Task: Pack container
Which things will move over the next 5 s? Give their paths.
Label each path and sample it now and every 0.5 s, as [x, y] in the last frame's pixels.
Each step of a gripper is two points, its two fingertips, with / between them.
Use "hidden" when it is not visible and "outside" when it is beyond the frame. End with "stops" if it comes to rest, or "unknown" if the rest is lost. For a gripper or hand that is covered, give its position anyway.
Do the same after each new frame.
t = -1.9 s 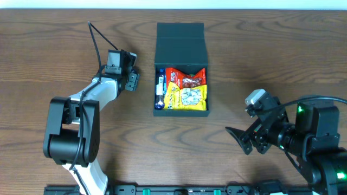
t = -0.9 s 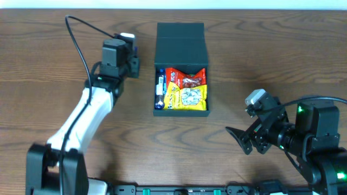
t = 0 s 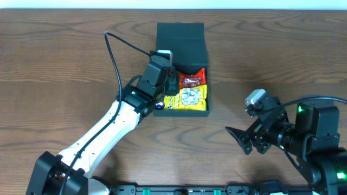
left gripper: [174, 80]/[165, 77] [175, 80]/[164, 77] [153, 67]/[146, 64] [131, 54]/[127, 50] [137, 53]/[134, 50] [144, 53]/[142, 50] [152, 53]/[150, 51] [155, 53]/[154, 50] [155, 53]/[154, 51] [151, 52]/[150, 49] [149, 53]/[148, 50]
right gripper: [226, 128]/[228, 129] [226, 127]/[228, 128] [217, 101]/[219, 102] [209, 74]/[211, 76] [218, 64]/[219, 66] [221, 59]/[222, 61] [212, 56]/[213, 58] [209, 55]/[210, 57] [208, 53]/[209, 56] [206, 50]/[207, 56] [206, 51]/[207, 57]

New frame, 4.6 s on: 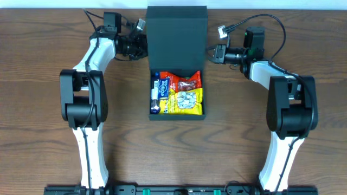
dark green box with hinged lid: [177, 63] [177, 70] [177, 77] [177, 94] stops
left gripper: [150, 51]/[149, 48] [149, 54]/[148, 51] [147, 56]/[146, 53] [146, 59]/[144, 57] [129, 60]/[128, 57] [123, 92]/[122, 89] [132, 113]/[130, 110] [128, 122]/[127, 120] [108, 113]/[106, 115] [106, 115]/[105, 117] [104, 116]/[103, 118]
right gripper: [205, 50]/[206, 56] [206, 51]/[207, 57] [207, 52]/[208, 58] [207, 49]/[208, 51] [228, 48]/[229, 50] [246, 77]/[247, 79] [244, 100]/[245, 103] [243, 114]/[243, 118] stops

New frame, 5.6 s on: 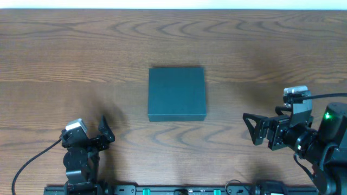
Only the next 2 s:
right gripper: [243, 114]/[243, 118] [249, 113]/[249, 116] [233, 125]/[233, 128] [228, 126]/[229, 128] [228, 126]/[229, 128]

